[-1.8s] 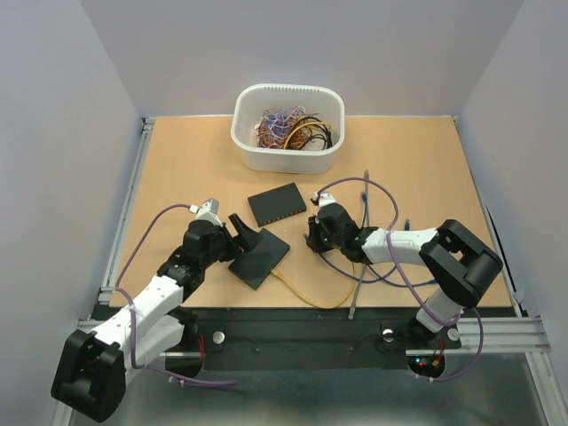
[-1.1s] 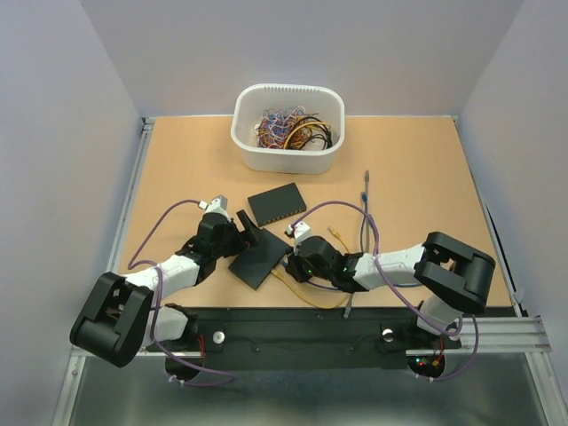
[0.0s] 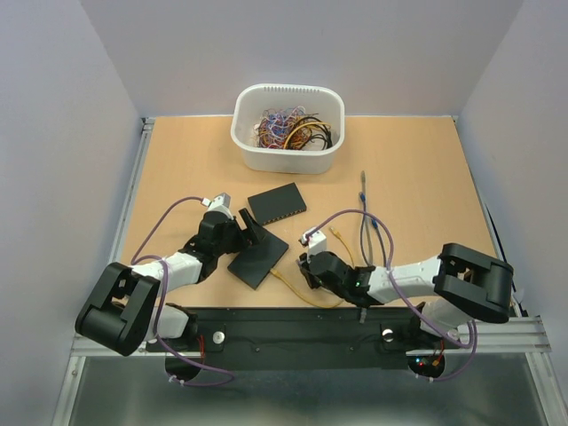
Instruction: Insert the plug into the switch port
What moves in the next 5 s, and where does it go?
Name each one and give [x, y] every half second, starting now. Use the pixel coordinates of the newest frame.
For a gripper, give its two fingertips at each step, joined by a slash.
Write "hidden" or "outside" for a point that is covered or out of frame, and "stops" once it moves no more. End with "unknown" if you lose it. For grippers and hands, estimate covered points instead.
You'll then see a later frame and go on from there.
black network switch: [257, 258] [257, 258] [257, 258] [257, 258] [257, 258] [257, 256] [257, 255] [257, 258] [257, 258] [252, 259] [245, 257]
yellow ethernet cable: [336, 306] [336, 306] [336, 306] [336, 306] [337, 306] [337, 305] [337, 304] [336, 305] [335, 305] [328, 307] [318, 310]
dark blue ethernet cable: [367, 288] [362, 290] [357, 291] [355, 291] [355, 291] [354, 290] [354, 290] [354, 290] [354, 290] [350, 290] [345, 289]
robot's left gripper: [246, 237]/[266, 230] [246, 237]/[266, 230] [250, 237]/[269, 231] [250, 238]/[269, 232] [250, 238]/[269, 232] [250, 236]/[268, 231] [253, 233]/[272, 229] [257, 234]/[276, 231] stops
robot's right gripper: [301, 268]/[303, 267] [300, 272]/[301, 271] [286, 267]/[288, 266] [284, 266]/[286, 265] [284, 264]/[286, 263] [281, 264]/[283, 263] [280, 265]/[281, 263] [282, 271]/[283, 270] [281, 271]/[283, 270] [278, 267]/[279, 266] [278, 267]/[279, 266]

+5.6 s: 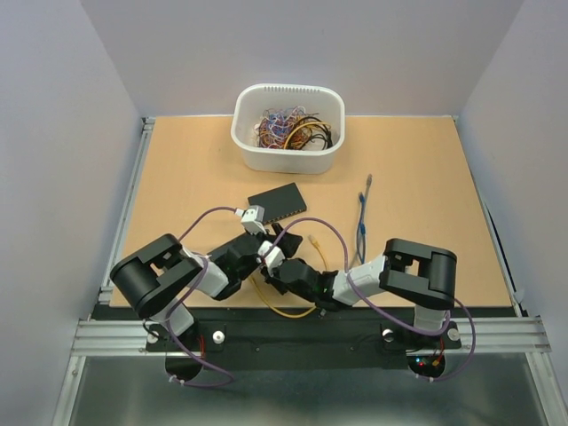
black network switch: [237, 256] [237, 256] [239, 256] [242, 258] [245, 259] stops
yellow ethernet cable: [307, 313] [307, 313] [307, 313] [313, 311] [321, 307] [329, 304] stops
dark blue ethernet cable: [338, 288] [338, 289] [349, 290] [350, 290] [348, 289] [345, 288] [344, 288] [344, 288] [346, 284] [346, 281] [342, 279]
robot's left gripper: [284, 241]/[302, 241] [280, 252]/[299, 248] [244, 231]/[266, 225] [226, 236]/[248, 226] [232, 246]/[251, 235] [236, 249]/[256, 240] [240, 243]/[260, 236] [243, 239]/[264, 233] stops
robot's right gripper: [263, 272]/[264, 271] [258, 276]/[259, 275] [280, 263]/[281, 262] [283, 266]/[284, 265] [270, 273]/[271, 272] [272, 268]/[273, 267] [273, 266]/[274, 265] [273, 268]/[274, 267] [274, 268]/[275, 267] [274, 268]/[275, 267] [270, 267]/[270, 266]

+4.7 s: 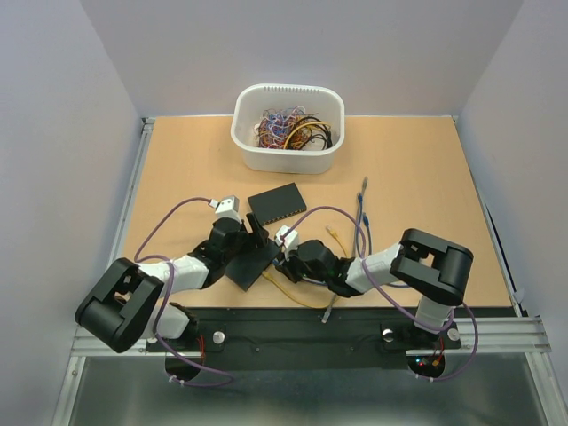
black network switch: [251, 261] [244, 261] [249, 268] [253, 274] stops
blue ethernet cable: [365, 266] [365, 266] [365, 266] [365, 266] [365, 266] [365, 266] [364, 264] [364, 263] [363, 261] [359, 280] [351, 287]
robot's left gripper: [247, 237]/[269, 233] [240, 236]/[262, 231] [245, 242]/[267, 237] [235, 246]/[256, 237] [237, 244]/[259, 237] [239, 245]/[260, 238] [239, 245]/[260, 238] [239, 245]/[260, 238] [240, 237]/[260, 232] [247, 230]/[259, 231] [256, 229]/[263, 234]
robot's right gripper: [273, 268]/[274, 266] [266, 266]/[266, 265] [268, 267]/[272, 262] [277, 272]/[288, 259] [303, 239]/[319, 232] [353, 199]/[363, 201] [358, 203]/[363, 204] [360, 205]/[360, 205] [345, 200]/[345, 200] [319, 226]/[319, 226] [295, 249]/[295, 249]

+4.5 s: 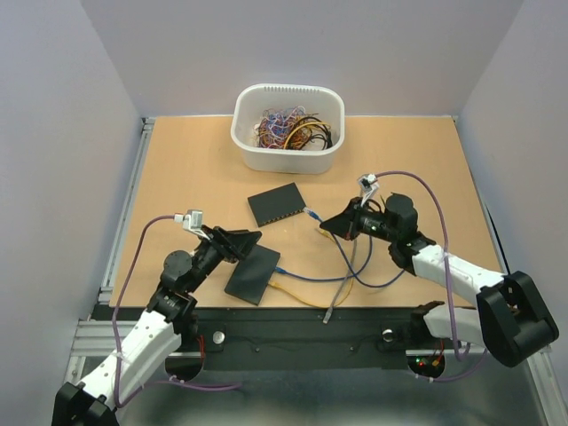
blue ethernet cable: [359, 280] [351, 287] [343, 294] [342, 296] [341, 297] [340, 299] [342, 304] stops
robot's left gripper: [247, 230]/[259, 231] [256, 229]/[263, 234] [258, 228]/[265, 232] [262, 229]/[269, 232] [268, 231]/[271, 233] [268, 233]/[269, 234] [268, 251]/[269, 250] stops
robot's right gripper: [319, 226]/[319, 226] [295, 249]/[295, 249] [288, 251]/[288, 251] [285, 251]/[285, 251] [282, 251]/[282, 251] [279, 254]/[282, 247] [271, 250]/[276, 243] [270, 265]/[274, 260] [263, 263]/[266, 259] [268, 258]/[274, 252] [270, 259]/[274, 255]

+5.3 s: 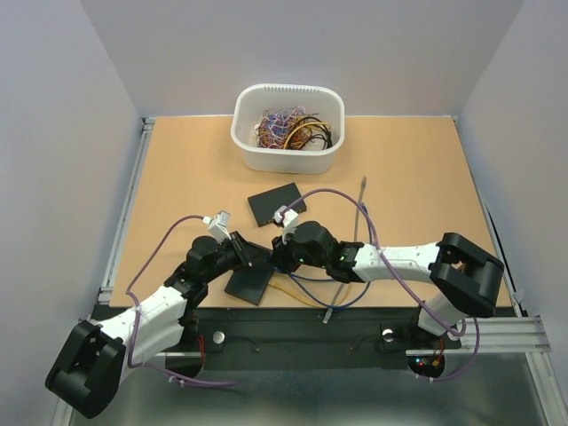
dark blue ethernet cable: [346, 278] [346, 278] [346, 278] [346, 279] [346, 283] [346, 287] [346, 289] [346, 290] [346, 295] [345, 299] [347, 294]
blue ethernet cable: [343, 306] [343, 306] [345, 310] [352, 321] [359, 332] [362, 338] [364, 343] stops
robot's left gripper: [266, 251]/[268, 251] [266, 251]/[268, 251] [266, 252]/[267, 251] [251, 248]/[269, 243] [237, 252]/[257, 244] [232, 259]/[252, 249] [235, 264]/[254, 253] [236, 265]/[255, 254] [238, 265]/[257, 255] [240, 264]/[258, 253] [240, 261]/[259, 251]
robot's right gripper: [269, 258]/[272, 255] [268, 259]/[271, 256] [268, 260]/[269, 259] [276, 266]/[277, 265] [275, 299]/[276, 297] [275, 301]/[276, 300] [269, 303]/[270, 301] [268, 303]/[270, 302] [267, 305]/[268, 304] [263, 307]/[264, 306] [267, 300]/[268, 299]

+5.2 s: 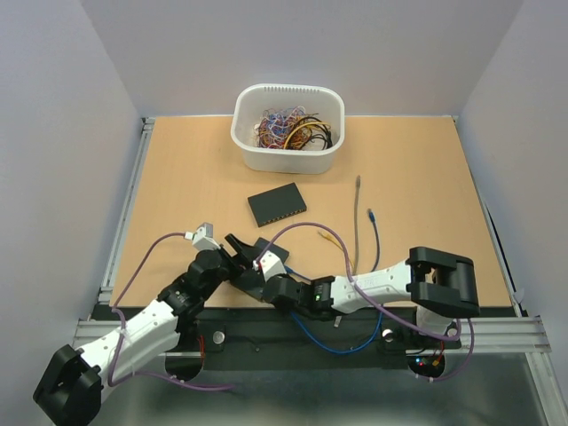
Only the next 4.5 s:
black network switch: [259, 269] [262, 266] [264, 264] [264, 258] [264, 250] [264, 242] [266, 234] [266, 231] [266, 232] [269, 239]
yellow ethernet cable: [335, 304] [337, 302] [338, 301] [337, 298] [333, 297] [330, 296] [327, 295] [326, 295] [327, 295] [331, 295]
dark blue ethernet cable: [348, 292] [349, 291] [350, 290] [349, 285] [344, 282] [340, 280] [338, 277] [337, 275] [340, 279] [343, 284]
blue ethernet cable: [365, 343] [366, 343] [367, 342] [366, 339] [361, 336] [355, 333] [351, 327] [353, 329] [359, 335] [362, 339]
robot's left gripper: [242, 260]/[260, 249] [247, 257]/[265, 247] [247, 255]/[265, 245] [247, 249]/[264, 239] [264, 255]/[277, 242] [253, 257]/[269, 246] [227, 242]/[249, 230] [228, 205]/[249, 194] [239, 221]/[258, 211] [240, 237]/[258, 227]
robot's right gripper: [271, 295]/[273, 294] [276, 293]/[277, 292] [276, 289]/[277, 288] [274, 283]/[275, 282] [271, 270]/[272, 269] [265, 268]/[266, 268] [264, 255]/[265, 254] [268, 261]/[269, 260] [271, 265]/[273, 264] [278, 273]/[279, 272]

